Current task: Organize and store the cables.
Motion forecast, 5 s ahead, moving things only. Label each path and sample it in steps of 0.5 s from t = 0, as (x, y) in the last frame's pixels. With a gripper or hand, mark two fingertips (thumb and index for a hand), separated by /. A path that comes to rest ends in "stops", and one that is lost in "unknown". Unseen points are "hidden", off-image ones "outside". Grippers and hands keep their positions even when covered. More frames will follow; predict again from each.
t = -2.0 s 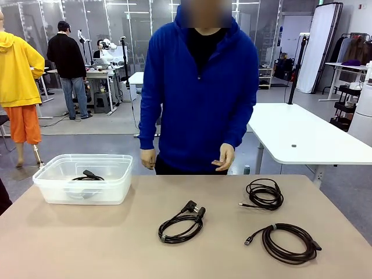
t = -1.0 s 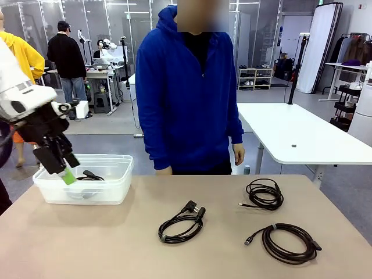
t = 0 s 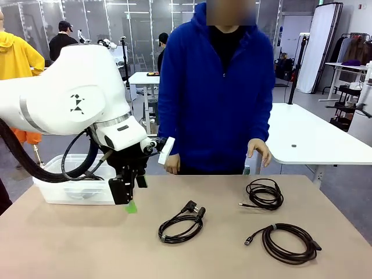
small coiled black USB cable: (264, 195) (265, 191) (262, 178) (219, 143) (184, 116) (179, 120) (188, 121) (196, 122) (202, 124) (203, 121) (201, 115)
hand on the left: (178, 170)/(176, 174) (185, 158)/(182, 161) (183, 157)/(180, 162) (179, 133)/(179, 138) (175, 114)/(178, 119) (172, 116)/(175, 122) (183, 116)/(188, 124) (190, 117)/(196, 124) (193, 120)/(199, 124) (197, 114)/(201, 120) (196, 111)/(200, 115)
hand on the right: (249, 156)/(263, 164) (249, 184)/(256, 187) (246, 169)/(253, 171) (211, 138)/(216, 143) (183, 113)/(186, 121) (180, 115)/(181, 125) (191, 120)/(191, 126) (201, 123)/(199, 127) (207, 123)/(203, 127) (211, 120)/(201, 131) (211, 110)/(195, 118)
robot's left gripper: (132, 212)/(144, 189) (133, 212)/(145, 189) (142, 218)/(153, 195) (162, 227)/(170, 206) (167, 225)/(172, 205) (165, 228)/(170, 207) (165, 240)/(170, 219) (165, 248)/(171, 227) (160, 243)/(169, 223) (155, 242)/(172, 224) (154, 241)/(171, 224)

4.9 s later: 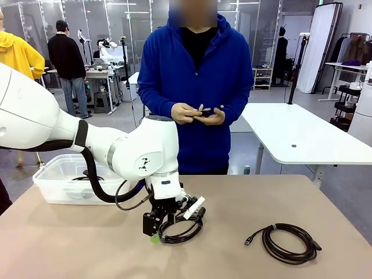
coiled black power cord: (182, 224) (182, 224) (182, 224) (182, 224) (182, 224) (183, 224) (183, 220) (181, 203) (180, 196) (180, 197) (170, 164)
small coiled black USB cable: (203, 114) (194, 118) (192, 121) (191, 124) (197, 122) (222, 115) (257, 109) (267, 105) (273, 106) (259, 120) (201, 125)
hand on the left: (197, 110)/(202, 113) (191, 114)/(194, 120) (189, 118)/(193, 123) (188, 123)/(190, 126) (197, 124)/(195, 129) (223, 120)/(221, 124) (263, 119)/(263, 123) (281, 139)/(286, 140) (280, 148)/(281, 151) (249, 134)/(247, 139) (195, 117)/(193, 122)
hand on the right: (214, 109)/(195, 117) (197, 112)/(196, 121) (198, 117)/(195, 123) (197, 122)/(194, 126) (203, 121)/(198, 121) (227, 114)/(219, 112) (260, 107)/(250, 106) (261, 100)/(262, 104) (261, 101)/(268, 106) (250, 110)/(254, 117) (201, 118)/(204, 125)
robot's left gripper: (154, 241)/(172, 224) (154, 242)/(171, 224) (156, 245)/(173, 227) (156, 247)/(173, 230) (162, 244)/(167, 239) (164, 241)/(165, 240) (163, 242)/(166, 239) (164, 215)/(167, 212) (159, 196)/(162, 193) (159, 198)/(162, 194) (157, 170)/(160, 167)

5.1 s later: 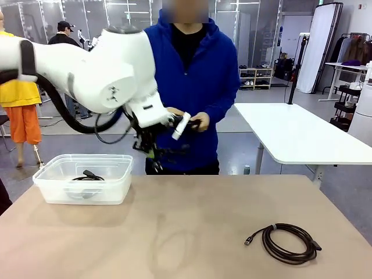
coiled black power cord: (168, 155) (129, 138) (101, 143) (88, 154) (93, 166) (94, 172) (96, 179) stops
small coiled black USB cable: (187, 125) (180, 128) (194, 129) (207, 130) (212, 131) (201, 124) (190, 117) (185, 115) (187, 118) (193, 120) (193, 123)
hand on the left: (184, 113)/(181, 119) (176, 118)/(174, 121) (190, 122)/(188, 126) (203, 124)/(202, 128) (209, 122)/(207, 126) (199, 115)/(197, 119) (189, 109)/(187, 113) (183, 105)/(181, 109) (184, 104)/(183, 107) (186, 107)/(187, 110) (189, 109)/(189, 112)
hand on the right: (190, 120)/(192, 127) (179, 120)/(184, 127) (193, 122)/(197, 129) (206, 124)/(210, 131) (208, 127)/(214, 133) (201, 118)/(205, 125) (194, 108)/(196, 118) (186, 103)/(190, 113) (183, 103)/(190, 111) (187, 106)/(194, 114) (190, 109)/(196, 116)
robot's left gripper: (153, 160)/(155, 156) (120, 137)/(122, 133) (82, 140)/(83, 137) (74, 158)/(75, 154) (85, 168)/(85, 163) (82, 171)/(84, 156) (81, 174)/(85, 155) stops

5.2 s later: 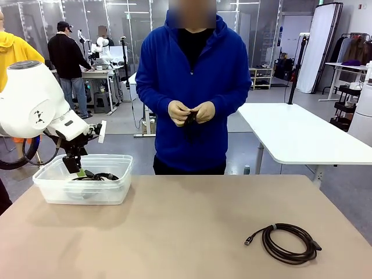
small coiled black USB cable: (191, 124) (185, 118) (193, 115) (192, 114) (190, 113) (188, 110) (188, 109) (191, 110) (193, 113) (193, 119) (193, 123)
hand on the left: (189, 110)/(190, 113) (191, 102)/(194, 111) (191, 104)/(192, 110) (191, 103)/(191, 108) (190, 101)/(189, 106) (188, 97)/(187, 101) (187, 95)/(186, 99) (190, 96)/(190, 100) (192, 101)/(193, 106) (188, 112)/(189, 118) (186, 118)/(188, 125)
hand on the right: (191, 110)/(196, 117) (191, 103)/(194, 111) (197, 105)/(193, 111) (196, 103)/(192, 109) (194, 100)/(191, 106) (191, 97)/(188, 101) (190, 95)/(187, 99) (193, 96)/(191, 99) (195, 100)/(194, 104) (196, 112)/(195, 118) (195, 119)/(196, 125)
robot's left gripper: (82, 175)/(85, 156) (65, 165)/(67, 147) (2, 160)/(3, 143) outside outside stops
robot's right gripper: outside outside outside outside outside outside outside outside outside (329, 158)/(326, 176) (297, 168)/(299, 188)

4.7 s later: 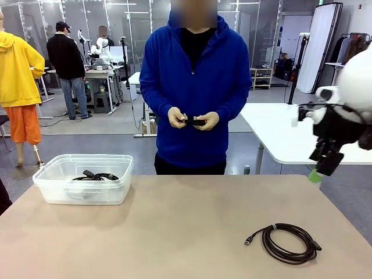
small coiled black USB cable: (193, 122) (192, 125) (191, 137) (187, 148) (183, 168) (183, 193) (183, 196) stops
large coiled black cable with grey strap: (287, 244) (287, 244) (287, 244) (287, 244) (287, 244) (287, 244) (282, 244) (280, 242) (280, 223) (260, 209) (230, 218)
hand on the left: (184, 118)/(186, 124) (186, 121)/(188, 128) (181, 134)/(185, 140) (174, 145)/(178, 151) (160, 152)/(162, 158) (152, 152)/(151, 156) (161, 159)/(160, 163) (184, 171)/(181, 177) (171, 176)/(167, 182) (169, 176)/(165, 181) (177, 167)/(174, 173)
hand on the right: (196, 118)/(194, 126) (195, 122)/(197, 127) (199, 134)/(197, 140) (197, 147)/(198, 153) (191, 169)/(199, 175) (189, 189)/(201, 198) (208, 169)/(210, 176) (251, 162)/(252, 166) (227, 159)/(229, 163) (230, 163)/(231, 167) (238, 168)/(240, 173)
robot's right gripper: (313, 161)/(312, 179) (290, 179)/(294, 199) (274, 203)/(281, 224) (272, 212)/(280, 231) (272, 216)/(280, 236) (273, 227)/(276, 233) (274, 227)/(275, 231) (274, 224)/(275, 227) (274, 205)/(275, 207) (259, 192)/(260, 194) (225, 196)/(225, 198)

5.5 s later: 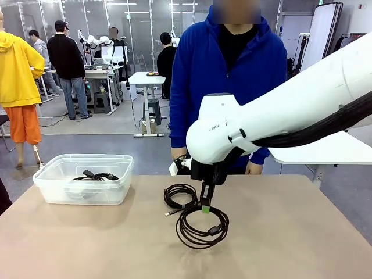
large coiled black cable with grey strap: (201, 227) (198, 239) (199, 245) stops
hand on the left: (186, 159)/(183, 165) (176, 164)/(173, 168) (143, 162)/(140, 168) (136, 166)/(133, 172) (141, 169)/(138, 174) (149, 169)/(147, 174) (156, 170)/(153, 175) (156, 170)/(153, 174) (154, 169)/(151, 174) stops
hand on the right: (246, 173)/(249, 178) (238, 172)/(241, 177) outside outside (206, 170)/(209, 175) (208, 172)/(210, 176) (214, 172)/(217, 176) (214, 172)/(218, 176) (213, 172)/(216, 176) stops
robot's left gripper: outside outside outside outside outside outside (28, 171)/(37, 151) (93, 197)/(98, 175) (110, 202)/(113, 180) (109, 201)/(112, 179) (147, 213)/(148, 190)
robot's right gripper: (206, 209)/(206, 211) (205, 221)/(204, 224) (205, 225)/(204, 230) (208, 215)/(202, 232) (211, 207)/(204, 225) (233, 198)/(229, 216) (282, 199)/(284, 219) (336, 196)/(339, 215) (352, 198)/(357, 218) (354, 199)/(358, 219) (367, 199)/outside

